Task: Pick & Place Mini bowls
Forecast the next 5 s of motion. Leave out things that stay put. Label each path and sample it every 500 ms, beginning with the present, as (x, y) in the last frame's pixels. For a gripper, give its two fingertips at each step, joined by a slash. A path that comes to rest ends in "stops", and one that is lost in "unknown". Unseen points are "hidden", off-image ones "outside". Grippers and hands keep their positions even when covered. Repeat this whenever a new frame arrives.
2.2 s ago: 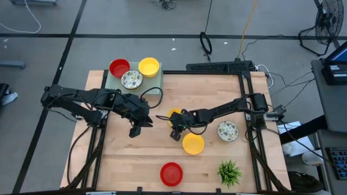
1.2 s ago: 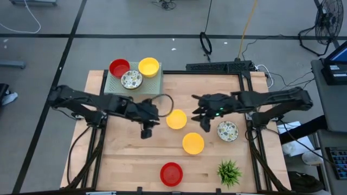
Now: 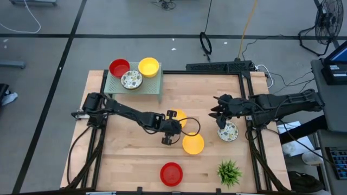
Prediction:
yellow mini bowl: (176, 119) (175, 117) (175, 115) (172, 100) (157, 66) (148, 60) (147, 62) stops
robot's left gripper: (178, 127)/(177, 129) (176, 125)/(176, 127) (175, 124)/(175, 126) (177, 112)/(177, 112) (160, 74)/(160, 74) (153, 67)/(154, 67) (152, 68)/(153, 69) (154, 66)/(156, 70) (165, 91)/(165, 95) (166, 105)/(166, 109) (166, 107)/(166, 111)
robot's right gripper: (209, 114)/(211, 110) (209, 113)/(211, 110) (209, 113)/(211, 109) (209, 113)/(210, 109) (207, 113)/(208, 108) (207, 117)/(207, 112) (207, 116)/(207, 112) (206, 116)/(207, 111) (199, 122)/(200, 117) (213, 133)/(215, 130) (216, 135)/(220, 133)

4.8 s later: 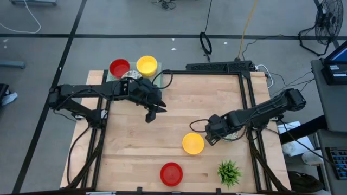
white patterned mini bowl: (228, 131) (228, 131) hidden hidden (186, 113) (178, 116) (174, 121) (174, 121) (174, 121) (174, 121) (176, 117)
robot's left gripper: (167, 106)/(166, 110) (166, 108)/(166, 112) (163, 115)/(163, 120) (162, 122)/(161, 126) (162, 124)/(161, 128) (161, 124)/(160, 129) (160, 124)/(159, 129) (161, 124)/(160, 128) (169, 128)/(168, 132) stops
robot's right gripper: (214, 136)/(218, 133) (219, 134)/(223, 131) (223, 130)/(223, 130) (196, 122)/(196, 122) (178, 120)/(178, 120) (173, 126)/(174, 125) (173, 131)/(174, 126) (192, 122)/(193, 116) (209, 115)/(211, 109) (212, 117)/(213, 112) (212, 118)/(213, 113)

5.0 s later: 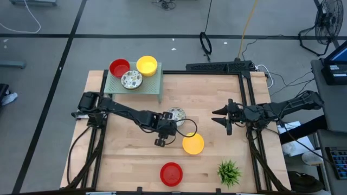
white patterned mini bowl: (176, 117) (176, 117) (176, 117) (175, 117) (174, 114) (170, 103) (145, 83) (129, 72) (131, 77) (131, 79) hidden
robot's left gripper: (171, 129)/(170, 133) (174, 124)/(173, 128) (172, 123)/(172, 127) (171, 122)/(170, 126) (172, 124)/(172, 125) (171, 111)/(171, 111) (142, 79)/(143, 80) (135, 80)/(136, 80) (137, 84)/(137, 86) (137, 84)/(138, 86) (150, 100)/(150, 102)

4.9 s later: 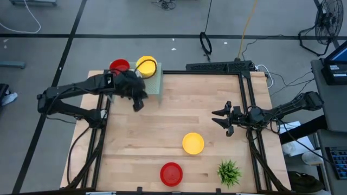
red mini bowl: (171, 174) (171, 174) (171, 174) (171, 174) (171, 174) (173, 174) (175, 174) (176, 174) (175, 173) (174, 167) (173, 150)
robot's left gripper: (148, 94)/(148, 96) (155, 130)/(155, 132) (156, 155)/(155, 157) (157, 170)/(156, 173) (158, 173)/(156, 176) (157, 174)/(153, 180) (163, 176)/(158, 181) (167, 177)/(162, 181) (169, 173)/(166, 176) (166, 174)/(166, 174) (170, 165)/(170, 165)

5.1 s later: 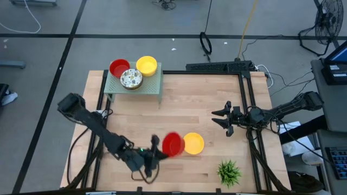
red mini bowl: (173, 144) (145, 89) (119, 57) (122, 53) (118, 63) (117, 66) stops
robot's left gripper: (170, 157)/(170, 157) (152, 99)/(153, 100) (132, 63)/(132, 63) (131, 57)/(132, 57) (120, 59)/(120, 59) (120, 65)/(120, 65) (122, 66)/(122, 66) (122, 66)/(123, 67) (122, 63)/(126, 65) (140, 60)/(144, 63) (160, 95)/(161, 100)

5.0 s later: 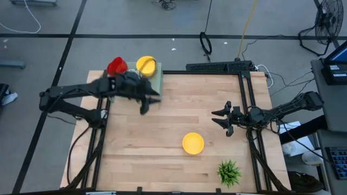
yellow mini bowl: (193, 144) (193, 144) (193, 144) (193, 144) (193, 144) (191, 142) (189, 133) (184, 106) (160, 77) (146, 60) (145, 60)
robot's left gripper: (160, 95)/(161, 100) (174, 127)/(172, 133) (183, 137)/(180, 142) (185, 148)/(182, 153) (186, 148)/(183, 152) (185, 147)/(182, 151) (186, 147)/(186, 147) (186, 111)/(186, 111) (159, 67)/(159, 68) (153, 68)/(153, 68) (151, 69)/(151, 69)

